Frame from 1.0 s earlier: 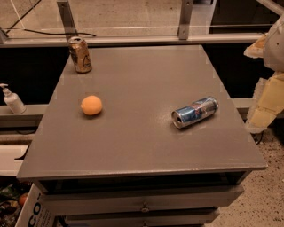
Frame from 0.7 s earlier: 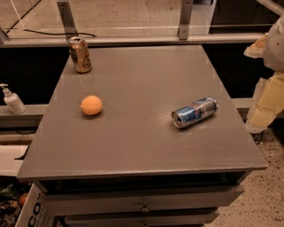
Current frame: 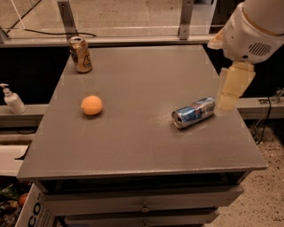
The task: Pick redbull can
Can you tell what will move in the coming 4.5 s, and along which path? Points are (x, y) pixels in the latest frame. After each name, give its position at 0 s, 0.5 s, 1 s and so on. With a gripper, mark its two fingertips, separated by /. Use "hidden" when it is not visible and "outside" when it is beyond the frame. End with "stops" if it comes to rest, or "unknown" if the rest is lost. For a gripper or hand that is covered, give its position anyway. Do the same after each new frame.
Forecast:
robot gripper: (208, 46)/(221, 115) (202, 51)/(218, 115) (203, 58)/(224, 120) (198, 63)/(220, 123) (194, 69)/(217, 127) (192, 74)/(215, 131) (189, 78)/(212, 133) (188, 86)/(207, 133) (190, 101)/(200, 127) (191, 102)/(198, 124)

